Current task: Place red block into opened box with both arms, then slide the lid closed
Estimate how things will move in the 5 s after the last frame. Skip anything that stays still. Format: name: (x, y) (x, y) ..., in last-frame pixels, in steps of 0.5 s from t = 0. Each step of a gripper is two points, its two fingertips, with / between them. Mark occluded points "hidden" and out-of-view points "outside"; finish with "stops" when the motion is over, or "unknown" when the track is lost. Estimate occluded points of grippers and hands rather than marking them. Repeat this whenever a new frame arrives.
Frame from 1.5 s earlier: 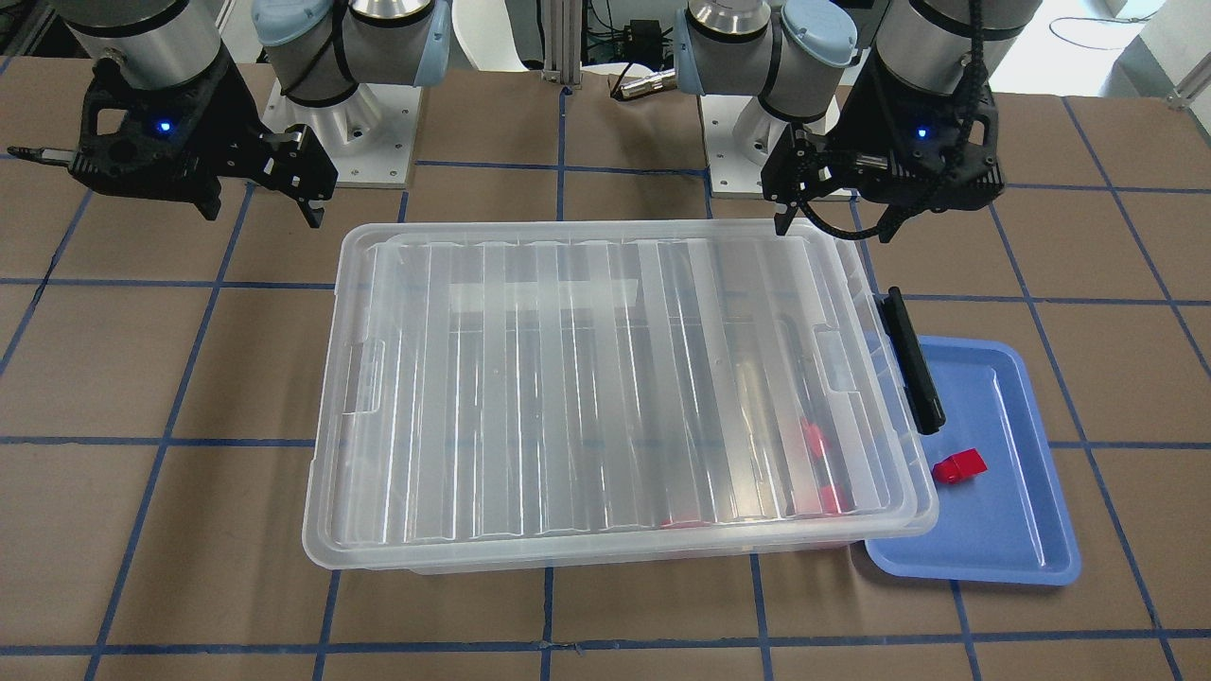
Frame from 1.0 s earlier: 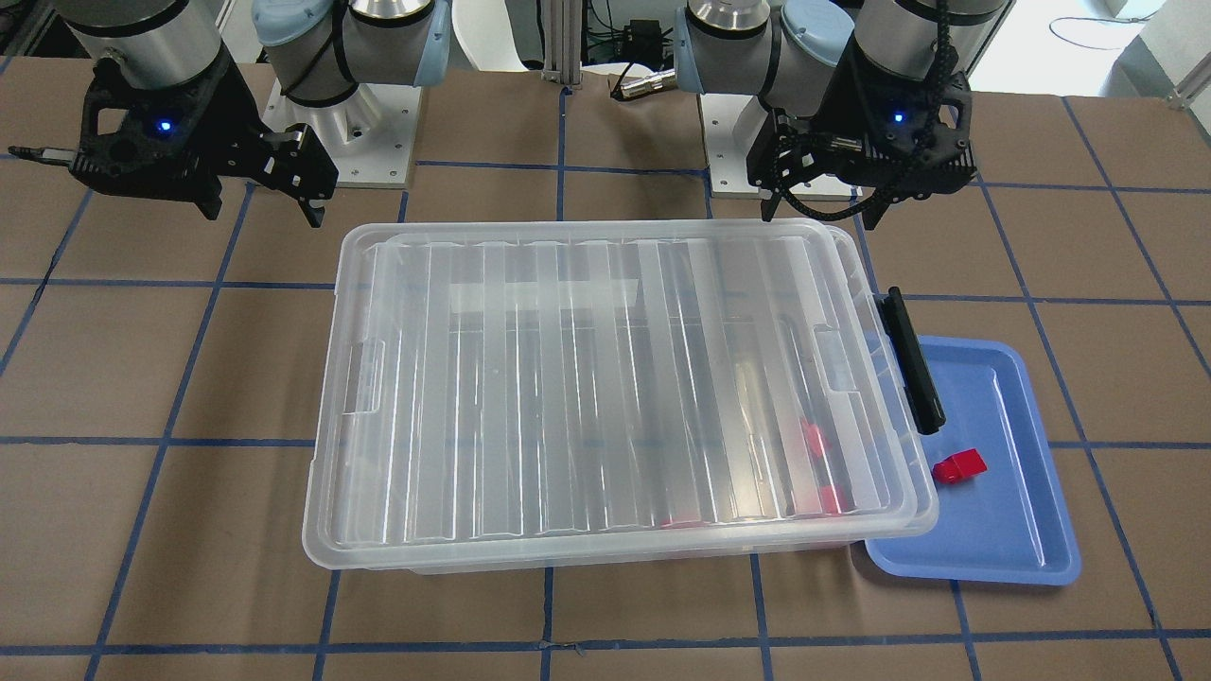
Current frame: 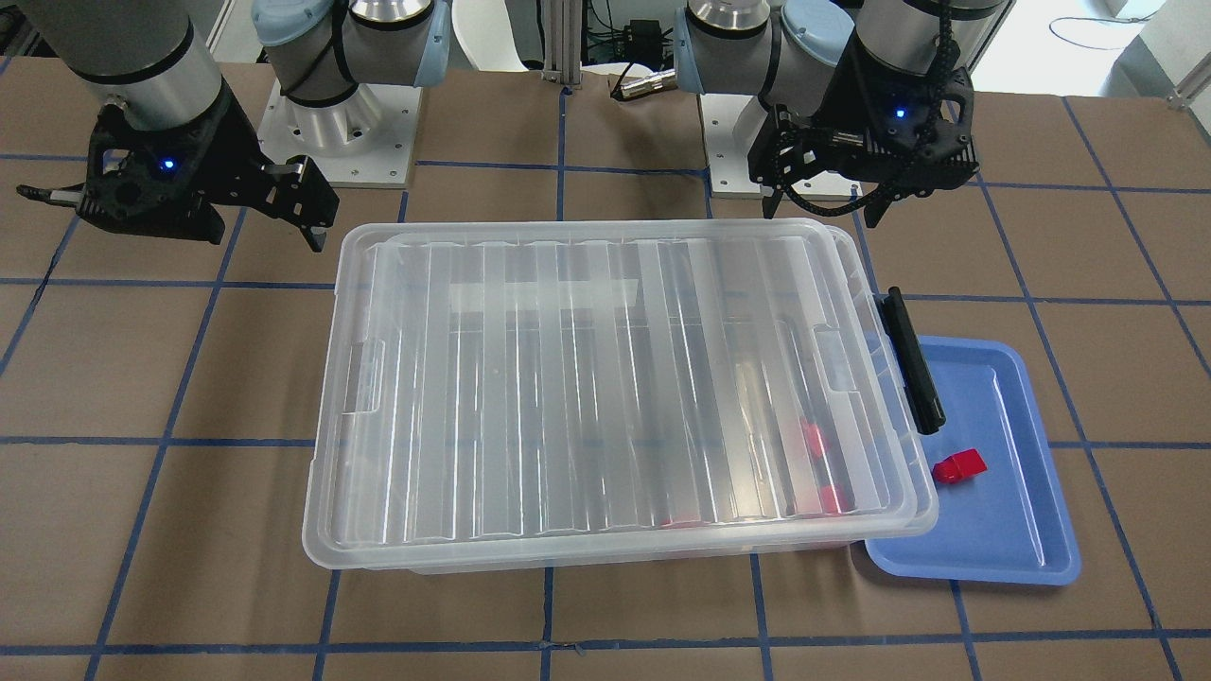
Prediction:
clear plastic lid: (613, 392) (613, 392) (613, 392) (610, 392) (607, 392) (582, 392) (545, 392) (511, 393) (478, 393) (454, 393) (431, 393)
robot's left gripper: (863, 221)/(771, 212) (863, 217)/(771, 209) (864, 215)/(772, 206) (867, 214)/(775, 206) (867, 211)/(775, 203) (866, 210)/(774, 202) (867, 210)/(775, 202) (866, 210)/(774, 202) (886, 210)/(794, 202) (1034, 254)/(946, 239) (1097, 358)/(1013, 322)
robot's right gripper: (317, 245)/(224, 237) (327, 328)/(238, 321) (336, 386)/(249, 381) (342, 400)/(258, 396) (341, 405)/(256, 405) (320, 409)/(234, 410) (285, 414)/(199, 412) (248, 418)/(161, 414) (215, 418)/(129, 413) (186, 416)/(98, 411) (161, 413)/(73, 408)

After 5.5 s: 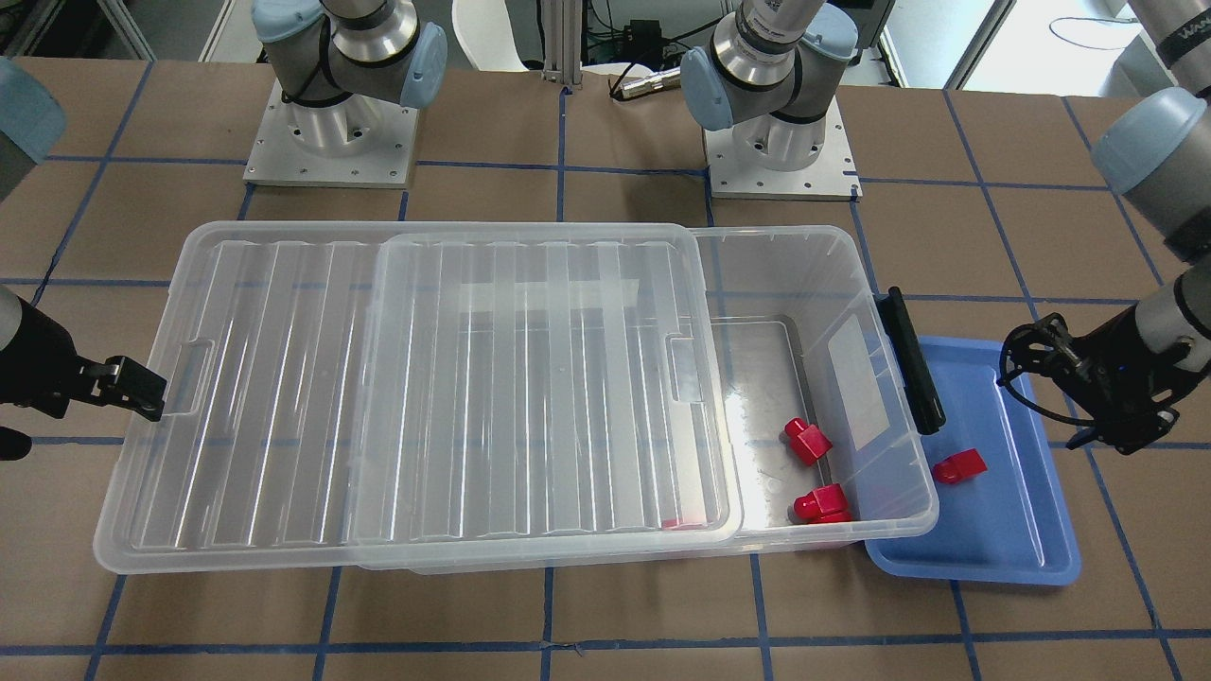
red block: (959, 465) (959, 465) (959, 465) (960, 466) (960, 468) (961, 469) (983, 415) (962, 362) (863, 308) (830, 338) (800, 371)
robot's left gripper: (1065, 439)/(1000, 382) (998, 447)/(950, 389) (973, 456)/(929, 398) (976, 472)/(931, 416) (974, 489)/(930, 432) (964, 485)/(944, 459) (996, 460)/(975, 439) (981, 357)/(954, 340) (872, 311)/(842, 304) (808, 337)/(781, 334) (797, 381)/(771, 379)
robot's right gripper: (154, 411)/(65, 407) (152, 398)/(61, 394) (150, 373)/(57, 369) (146, 287)/(48, 281) (154, 253)/(54, 247) (160, 254)/(62, 249) (167, 245)/(70, 240) (205, 238)/(109, 232) (225, 239)/(130, 232) stops

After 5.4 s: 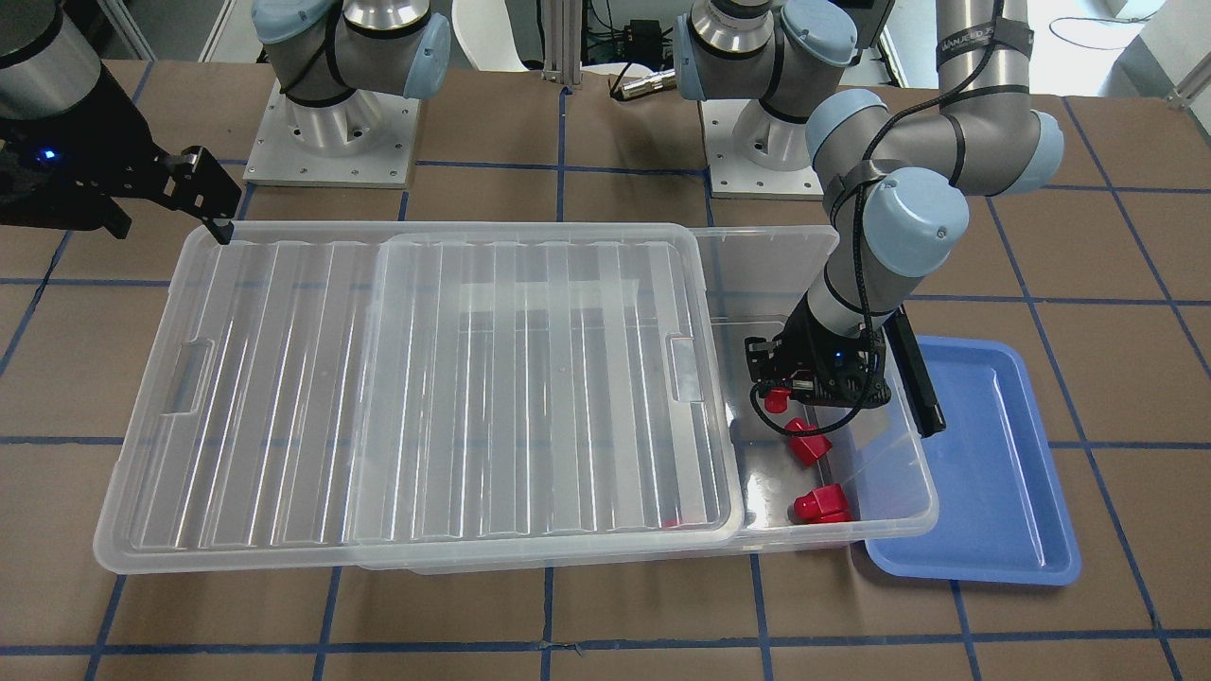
clear plastic lid: (418, 393) (418, 393) (418, 393) (418, 393) (418, 393) (418, 393) (418, 393) (429, 393) (460, 393) (506, 393) (551, 393)
robot's left gripper: (785, 392)/(760, 391) (784, 396)/(753, 394) (829, 396)/(758, 392) (884, 284)/(797, 276) (915, 194)/(815, 185) (911, 174)/(811, 163) (921, 182)/(823, 167) (914, 224)/(817, 213) (900, 229)/(807, 219) (905, 211)/(811, 203) (903, 207)/(810, 199)
robot's right gripper: (225, 238)/(129, 231) (224, 240)/(129, 233) (224, 241)/(128, 234) (199, 256)/(102, 246) (155, 312)/(56, 304) (114, 345)/(16, 346) (139, 357)/(48, 362) (154, 354)/(66, 359) (178, 353)/(93, 358) (229, 357)/(146, 359) (279, 358)/(197, 356)

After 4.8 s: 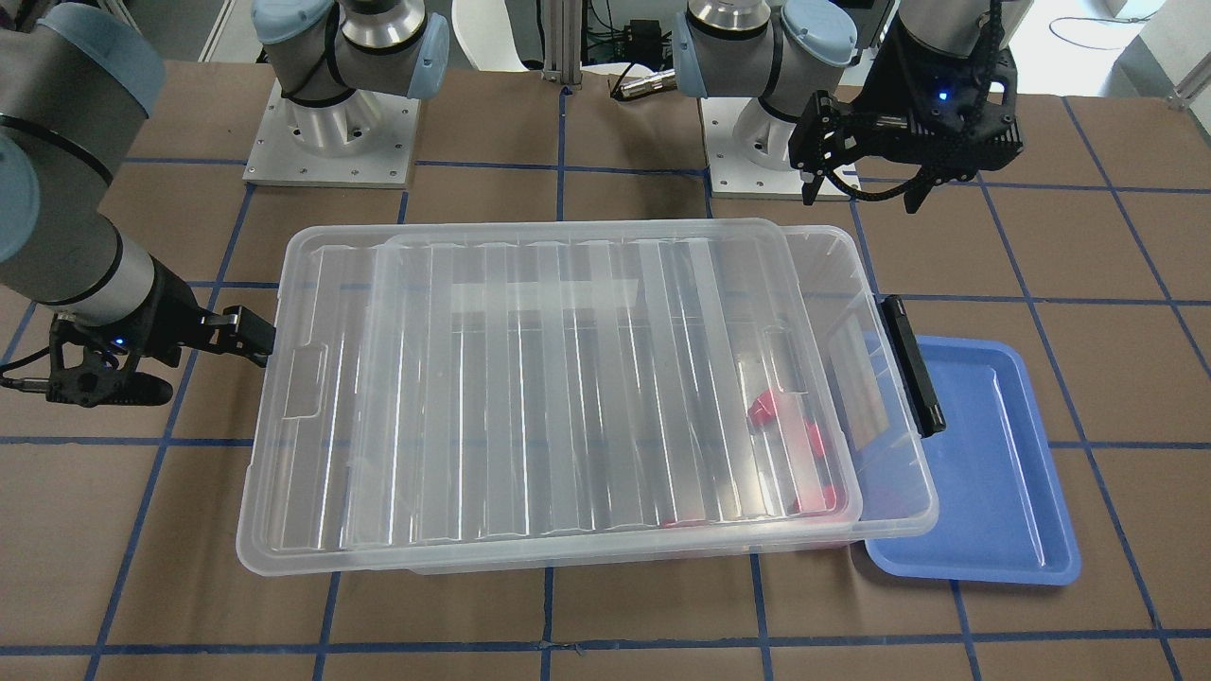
clear plastic lid: (543, 393) (571, 393) (599, 392) (613, 392) stops
robot's right gripper: (263, 358)/(180, 356) (305, 357)/(223, 354) (321, 357)/(239, 354) (319, 357)/(236, 355) (299, 323)/(209, 320) (329, 261)/(239, 260) (325, 239)/(233, 236) (322, 236)/(230, 232) (310, 236)/(217, 230) stops

